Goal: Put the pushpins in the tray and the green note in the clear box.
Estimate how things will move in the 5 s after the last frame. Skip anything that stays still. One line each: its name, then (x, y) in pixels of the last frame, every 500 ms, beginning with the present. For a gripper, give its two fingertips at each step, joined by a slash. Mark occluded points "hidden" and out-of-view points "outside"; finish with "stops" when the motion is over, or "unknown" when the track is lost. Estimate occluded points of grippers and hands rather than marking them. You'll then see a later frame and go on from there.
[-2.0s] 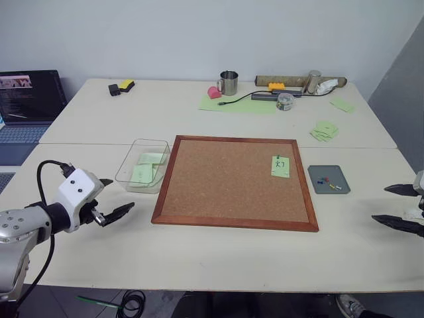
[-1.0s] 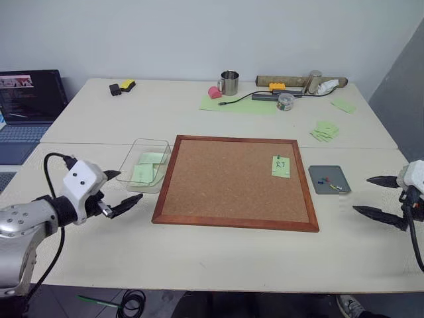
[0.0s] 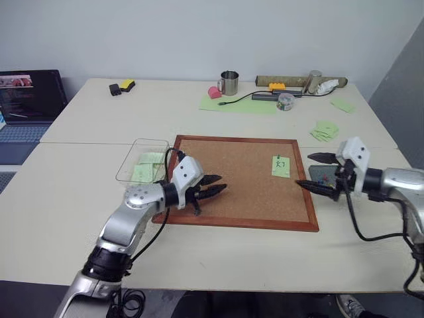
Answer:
dark green pushpin: (278, 157) (278, 157) (278, 157) (278, 157) (277, 155) (276, 151) (277, 147) (290, 150) (321, 164) hidden hidden
left gripper: (222, 178)/(227, 185) (233, 182)/(235, 184) stops
right gripper: (307, 156)/(295, 182) (291, 141)/(273, 156) (284, 147)/(270, 158) (279, 151)/(273, 156) (276, 151)/(274, 153) (276, 148)/(274, 149) (277, 145)/(275, 146) (290, 147)/(289, 149) (321, 160)/(320, 162) (333, 165)/(323, 171) (324, 159)/(308, 168)

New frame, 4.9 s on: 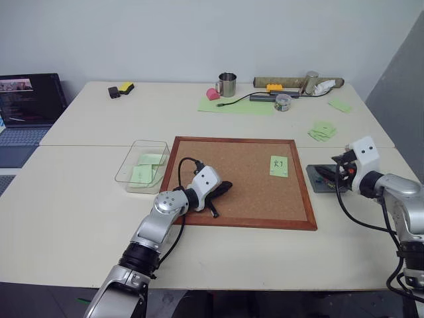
clear pushpin: (285, 173) (285, 173) (285, 173) (284, 174) (281, 170) (286, 167) (314, 173) (319, 176) hidden hidden hidden
right gripper: (331, 158)/(314, 167) (297, 162)/(282, 174) (289, 168)/(280, 175) (286, 172)/(282, 175) (281, 167)/(280, 169) (286, 164)/(285, 166) (314, 170)/(313, 172) (325, 168)/(315, 174) (325, 160)/(307, 172) (286, 163)/(271, 176) (276, 166)/(268, 174)

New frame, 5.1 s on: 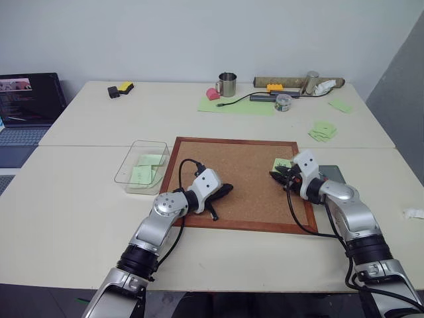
green paper note: (282, 169) (282, 168) (270, 164) (257, 160) (248, 156) (246, 156) (242, 162) (236, 158) (227, 149) (218, 140) (189, 141)
left gripper: (233, 185)/(234, 187) (233, 185)/(234, 187) (239, 177)/(242, 178) (245, 168)/(249, 170) (252, 161)/(257, 162) (250, 160)/(253, 161) (246, 163)/(248, 165) (239, 158)/(241, 160) (230, 150)/(232, 151) (220, 141)/(222, 143) (187, 135)/(193, 138)
right gripper: (275, 167)/(269, 173) (272, 170)/(270, 172) (262, 171)/(260, 174) (251, 173)/(249, 176) (242, 174)/(241, 177) (238, 174)/(238, 177) (237, 174)/(237, 177) (262, 167)/(257, 172) (294, 161)/(283, 169) (326, 154)/(309, 166) (306, 145)/(293, 164)

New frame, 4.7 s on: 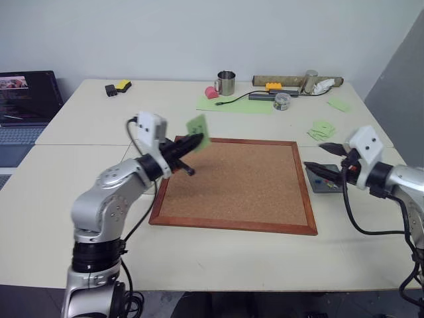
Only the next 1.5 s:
green paper note: (199, 133) (182, 145) (165, 158) (151, 168)
left gripper: (201, 134)/(203, 136) (178, 136)/(186, 139) (154, 139)/(168, 141) (134, 140)/(156, 144)
right gripper: (319, 145)/(303, 162) (298, 144)/(286, 165) (277, 144)/(269, 168) (261, 143)/(255, 171)

